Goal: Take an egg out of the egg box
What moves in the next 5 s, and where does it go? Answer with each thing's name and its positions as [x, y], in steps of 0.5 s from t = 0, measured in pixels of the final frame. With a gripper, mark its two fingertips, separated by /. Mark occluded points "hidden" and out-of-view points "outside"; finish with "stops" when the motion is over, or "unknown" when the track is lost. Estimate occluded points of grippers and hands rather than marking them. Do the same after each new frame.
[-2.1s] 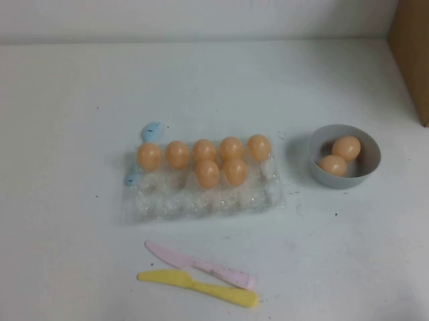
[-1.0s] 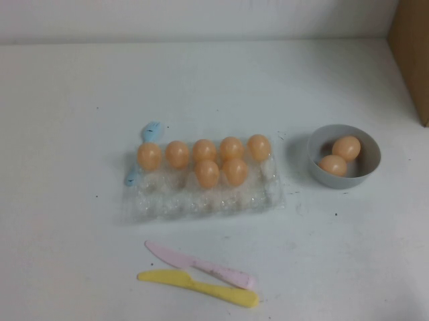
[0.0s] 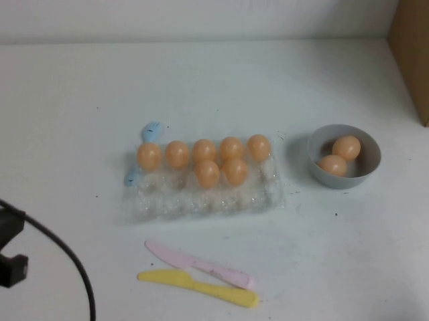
robot's left gripper: [17, 223]/[17, 223] [102, 188]/[102, 188] [141, 157]/[160, 185] [137, 120]/[153, 149] [137, 131]/[146, 156] [144, 139]/[150, 164] [145, 141]/[150, 166] [142, 143]/[147, 166] [136, 101]/[139, 110] [130, 115]/[132, 117] [145, 112]/[158, 135]

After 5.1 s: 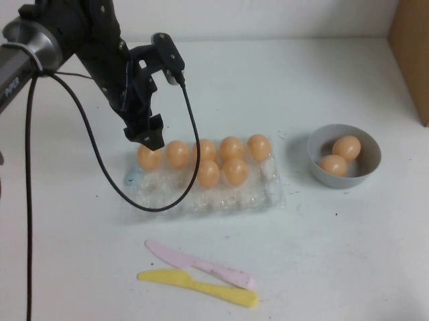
brown egg: [149, 156] [149, 156] [149, 156] [150, 156] [150, 156] [149, 153] [163, 118] [245, 117] [294, 126] [331, 136] [330, 143]
robot's left gripper: [146, 120]/[156, 144] [142, 127]/[144, 154] [146, 130]/[145, 157] [150, 142]/[149, 168] [152, 147]/[150, 166] [151, 145]/[150, 162] [154, 116]/[154, 134] [248, 104]/[248, 126] [316, 123]/[316, 145] [333, 128]/[334, 149] [333, 121]/[337, 153]

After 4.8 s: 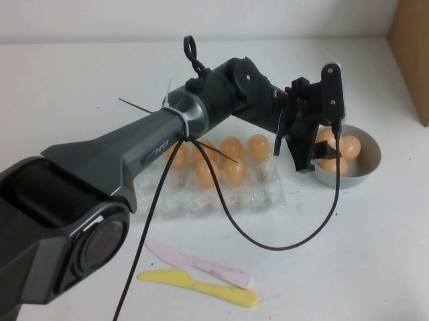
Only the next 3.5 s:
brown egg: [346, 148] [359, 156] stops
robot's left gripper: [334, 127]/[336, 154] [327, 120]/[327, 151] [276, 97]/[276, 98] [199, 94]/[199, 94] [70, 179]/[70, 179] [54, 253]/[54, 253] [32, 301]/[32, 301] outside

